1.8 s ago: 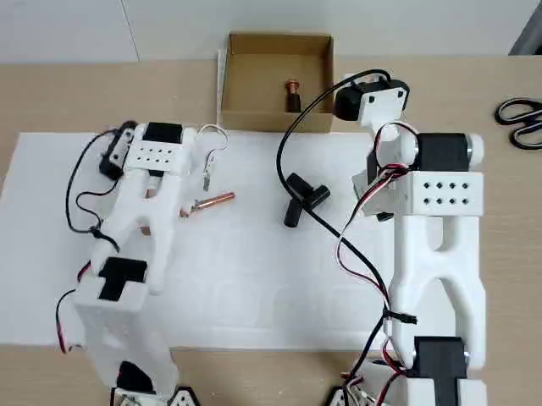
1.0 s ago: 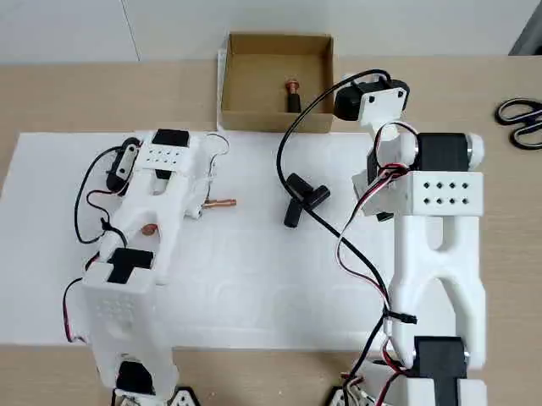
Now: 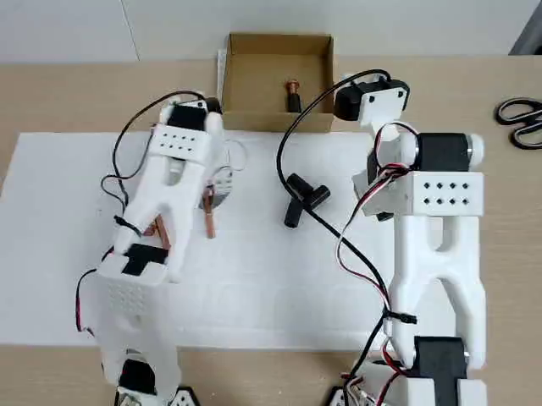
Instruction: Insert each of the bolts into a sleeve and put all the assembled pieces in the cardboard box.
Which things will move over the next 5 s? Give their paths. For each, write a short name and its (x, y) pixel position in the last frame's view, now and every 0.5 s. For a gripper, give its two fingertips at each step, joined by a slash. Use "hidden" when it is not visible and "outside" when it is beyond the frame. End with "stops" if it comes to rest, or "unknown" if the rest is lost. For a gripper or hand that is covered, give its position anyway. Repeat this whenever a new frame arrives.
copper bolt: (208, 212) (205, 220) (204, 222) (204, 222) (206, 211) (204, 185) (201, 170) (213, 168) (234, 171) (255, 173) (274, 176)
black sleeve: hidden hidden hidden hidden hidden hidden (397, 197) (388, 221) (354, 224) (321, 227) (294, 231)
left gripper: (201, 203)/(215, 206) (200, 210)/(216, 218) (201, 212)/(214, 219) (202, 209)/(212, 212) (204, 197)/(215, 200) (201, 168)/(214, 171) (193, 148)/(207, 148) (201, 142)/(216, 140) (224, 151)/(239, 151) (247, 161)/(262, 161) (267, 170)/(283, 171)
right gripper: (364, 196)/(380, 192) (364, 196)/(380, 192) (364, 196)/(380, 192) (364, 196)/(380, 192) (366, 195)/(383, 191) (376, 193)/(395, 188) (385, 202)/(408, 196) (375, 223)/(400, 218) (342, 226)/(366, 220) (309, 229)/(332, 222) (283, 233)/(305, 225)

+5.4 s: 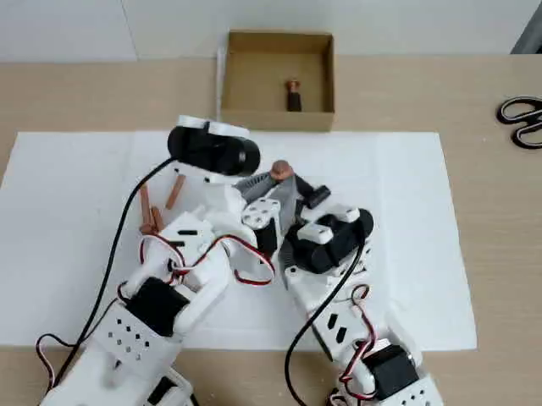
copper bolt: (281, 182) (283, 192) (289, 211) (298, 217) (309, 220) (372, 190) hidden hidden hidden hidden hidden
black sleeve: (295, 234) (295, 235) hidden hidden (312, 236) (371, 201) (331, 102) hidden hidden hidden hidden
left gripper: (274, 175)/(290, 176) (276, 187)/(292, 190) (282, 209)/(300, 214) (240, 205)/(272, 206) (186, 193)/(235, 192) (102, 209)/(158, 208) (87, 225)/(141, 226) (85, 230)/(139, 233) (86, 232)/(140, 236) (88, 234)/(142, 240) (88, 234)/(142, 240)
right gripper: (284, 237)/(306, 228) (284, 239)/(306, 230) (286, 237)/(308, 229) (292, 235)/(314, 227) (299, 232)/(321, 226) (357, 193)/(384, 191) (319, 101)/(341, 96) (297, 84)/(318, 80) (279, 86)/(299, 84) (262, 88)/(280, 88) (255, 82)/(277, 80)

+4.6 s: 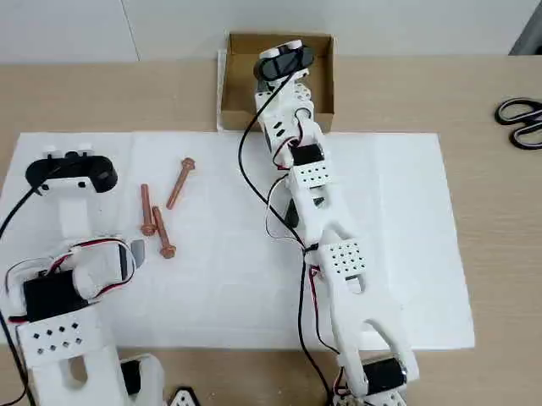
right gripper: (258, 88)/(276, 89) (255, 81)/(277, 78) (268, 58)/(293, 52) (293, 62)/(318, 57) (320, 75)/(346, 71) (332, 103)/(358, 101) (296, 172)/(319, 169) (282, 198)/(304, 196) (279, 206)/(302, 208) (279, 213)/(302, 214) (280, 217)/(303, 218)

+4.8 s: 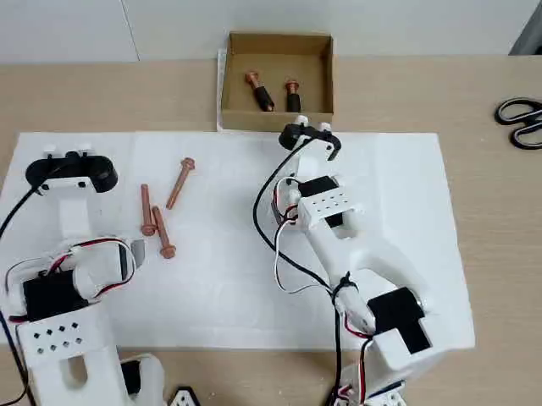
left gripper: (88, 234)/(142, 240) (88, 234)/(142, 240) (88, 234)/(142, 240) (88, 234)/(142, 240) (88, 234)/(142, 240) (88, 234)/(142, 240) (88, 234)/(142, 240) (88, 234)/(142, 240) (88, 234)/(142, 240) (88, 234)/(142, 240) (97, 220)/(141, 222)
right gripper: (279, 217)/(302, 217) (282, 217)/(304, 218) (284, 217)/(307, 219) (291, 217)/(313, 217) (299, 217)/(320, 215) (301, 215)/(322, 214) (302, 213)/(323, 213) (302, 213)/(321, 212) (299, 215)/(315, 213) (302, 213)/(318, 211) (331, 210)/(347, 206)

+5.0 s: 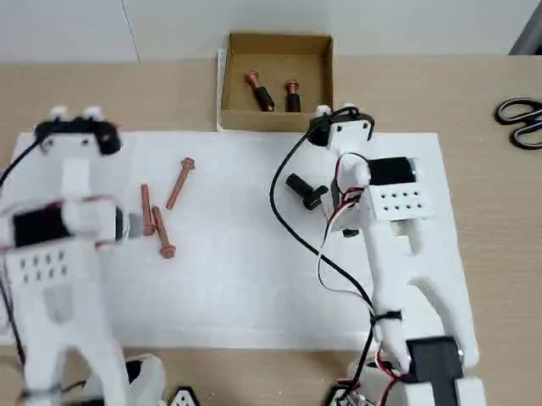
copper bolt: (180, 183) (180, 183) (180, 183) hidden hidden hidden (179, 156) (154, 159) (150, 152) (218, 148) (240, 159)
black sleeve: hidden hidden hidden hidden hidden hidden hidden hidden (346, 209) (299, 217) (293, 225)
left gripper: (97, 220)/(141, 222) (129, 199)/(164, 204) (160, 178)/(186, 186) (172, 173)/(190, 180) (177, 171)/(189, 175) (177, 159)/(189, 163) (176, 146)/(189, 151) (147, 151)/(163, 152) (142, 145)/(161, 142) (213, 145)/(229, 143) (234, 156)/(251, 155)
right gripper: (331, 210)/(347, 206) (331, 210)/(347, 207) (331, 211)/(347, 207) (331, 211)/(347, 207) (331, 211)/(347, 207) (331, 211)/(347, 207) (331, 211)/(347, 207) (324, 222)/(342, 216) (333, 214)/(357, 206) (290, 221)/(311, 212) (282, 229)/(304, 220)

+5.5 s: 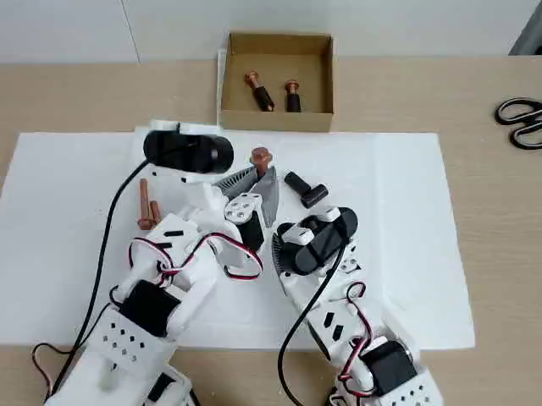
copper bolt: (262, 171) (263, 173) (279, 184) (278, 192) (277, 201) (277, 209) (278, 219) (290, 230) (289, 230) (324, 213) (359, 195)
black sleeve: (286, 233) (286, 233) hidden hidden hidden hidden hidden (290, 242) (289, 242) (324, 224) (360, 206)
left gripper: (256, 168)/(273, 167) (257, 171)/(275, 170) (274, 184)/(290, 184) (272, 191)/(289, 191) (271, 200)/(289, 201) (272, 209)/(290, 209) (272, 219)/(290, 220) (271, 222)/(292, 239) (248, 215)/(290, 233) (185, 215)/(232, 216) (121, 216)/(174, 199)
right gripper: (275, 237)/(297, 228) (275, 237)/(297, 228) (275, 237)/(297, 228) (274, 237)/(296, 228) (274, 237)/(296, 228) (274, 237)/(296, 228) (274, 238)/(296, 228) (280, 241)/(302, 233) (279, 242)/(301, 233) (313, 221)/(336, 215) (347, 200)/(372, 198)

